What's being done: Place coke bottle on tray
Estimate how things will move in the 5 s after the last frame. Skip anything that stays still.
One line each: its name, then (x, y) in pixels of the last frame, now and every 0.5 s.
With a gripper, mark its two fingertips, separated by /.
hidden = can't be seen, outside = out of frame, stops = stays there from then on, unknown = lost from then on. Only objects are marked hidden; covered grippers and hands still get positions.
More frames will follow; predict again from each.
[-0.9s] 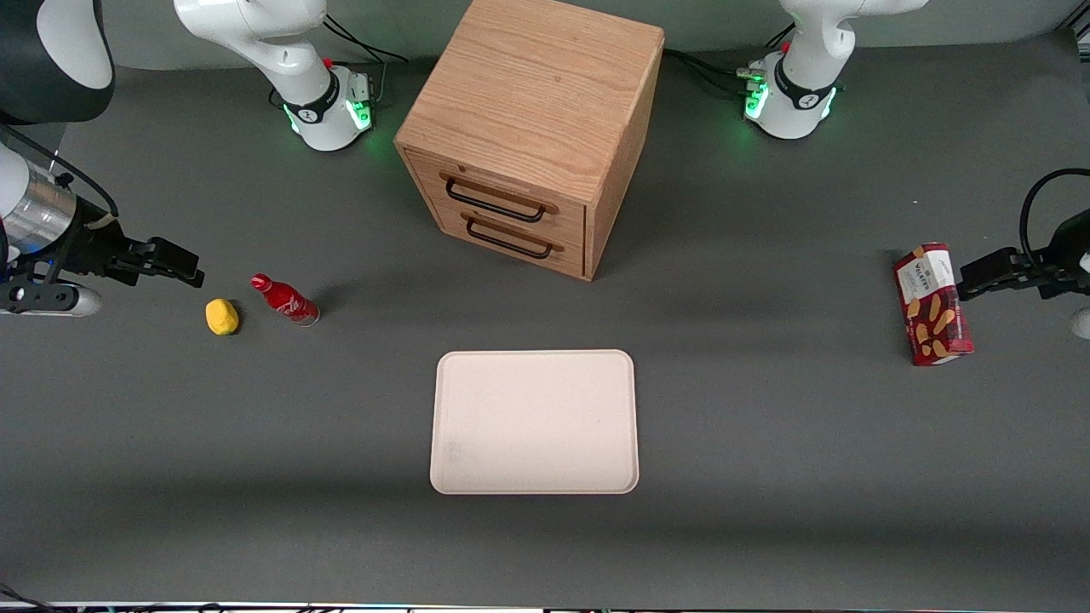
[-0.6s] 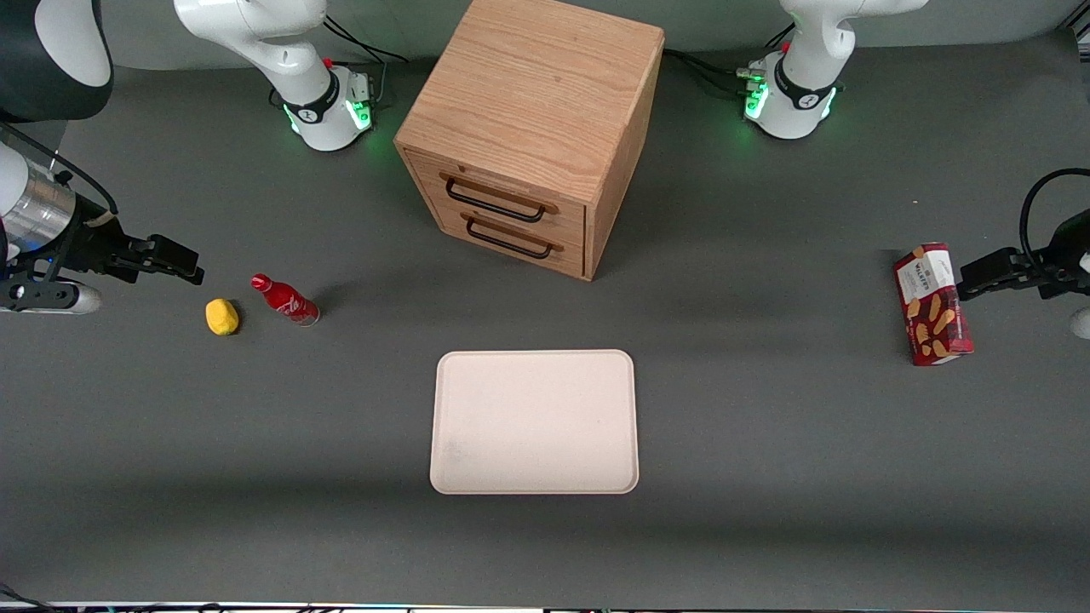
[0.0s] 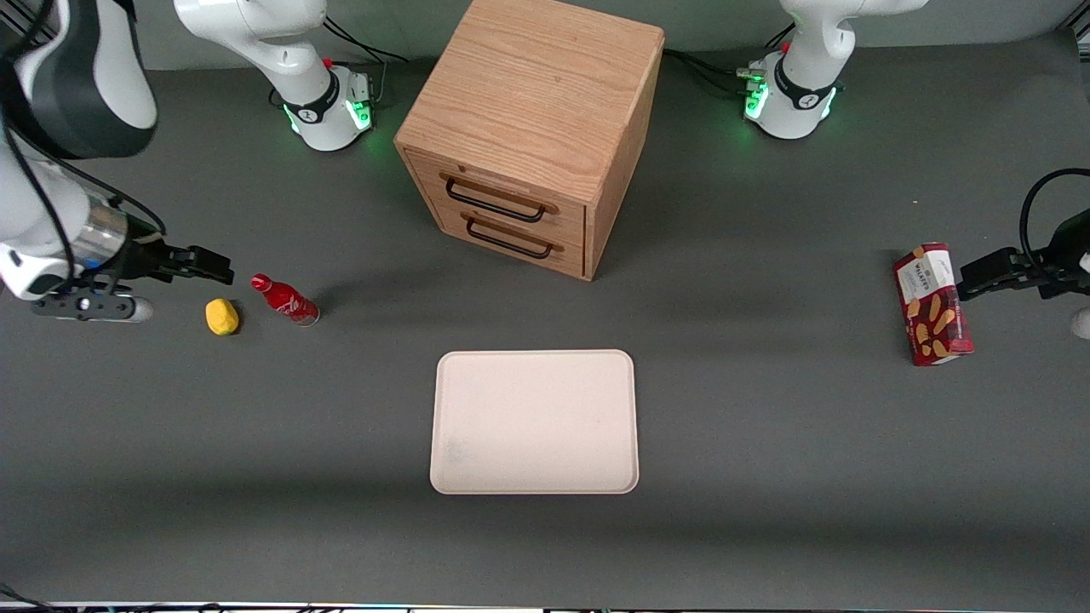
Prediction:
red coke bottle: (286, 300) (286, 300) (286, 300) (290, 301) (283, 307) (236, 315) (261, 350) (313, 393) (372, 424) (433, 433) (442, 441)
gripper: (174, 277)/(230, 279) (223, 285)/(270, 283) (245, 286)/(290, 282) (262, 288)/(283, 286) (262, 290)/(278, 288) (203, 297)/(221, 295) (174, 335)/(196, 332) (257, 385)/(279, 382) (343, 406)/(364, 402) (409, 421)/(428, 416) (418, 431)/(436, 426)

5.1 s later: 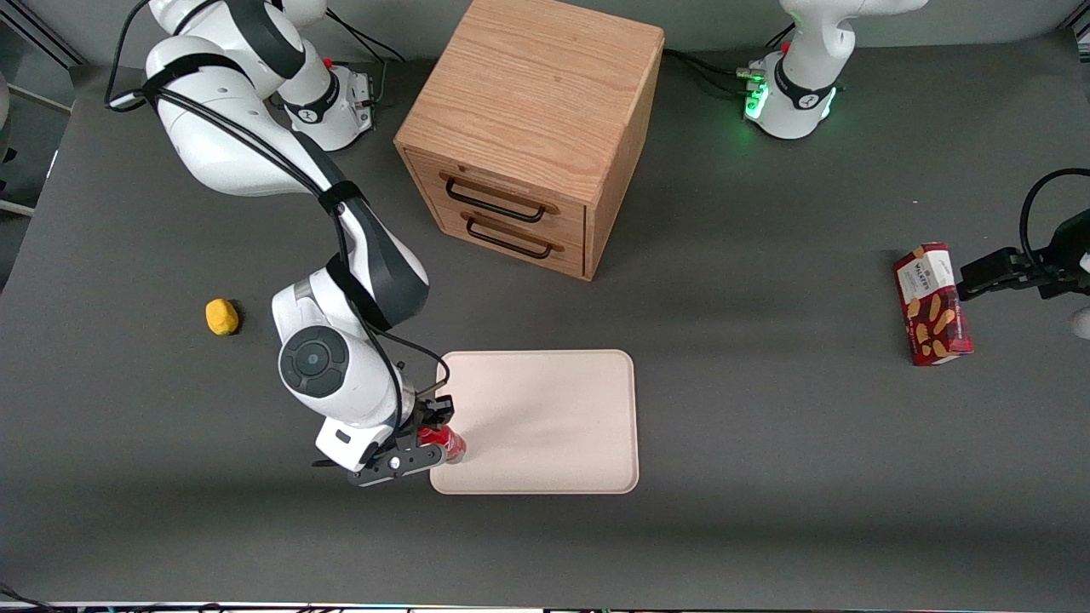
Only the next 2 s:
gripper: (419, 431)/(437, 426) (429, 437)/(447, 432) (406, 445)/(458, 431) (308, 437)/(366, 432) (170, 358)/(228, 360)

